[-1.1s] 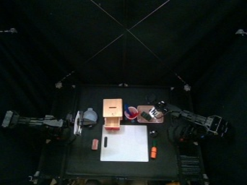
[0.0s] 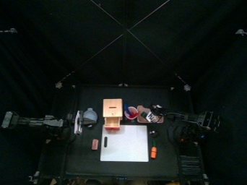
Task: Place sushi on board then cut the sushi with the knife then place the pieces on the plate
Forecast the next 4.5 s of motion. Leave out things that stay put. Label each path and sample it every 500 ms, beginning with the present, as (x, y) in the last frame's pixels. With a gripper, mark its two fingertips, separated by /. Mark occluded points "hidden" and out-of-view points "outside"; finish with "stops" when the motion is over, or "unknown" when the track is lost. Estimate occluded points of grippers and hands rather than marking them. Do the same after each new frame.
dark green sushi roll: (146, 116) (146, 116) (147, 116) (140, 125) (132, 136) (127, 139) (126, 140) (126, 140) hidden hidden
robot's right gripper: (147, 119)/(152, 113) (147, 119)/(152, 113) (147, 119)/(151, 114) (149, 127)/(151, 121) (132, 143)/(133, 136) (128, 144)/(129, 136) (128, 144)/(129, 136) (127, 142)/(131, 136) (124, 140)/(132, 140) (125, 138)/(133, 137)

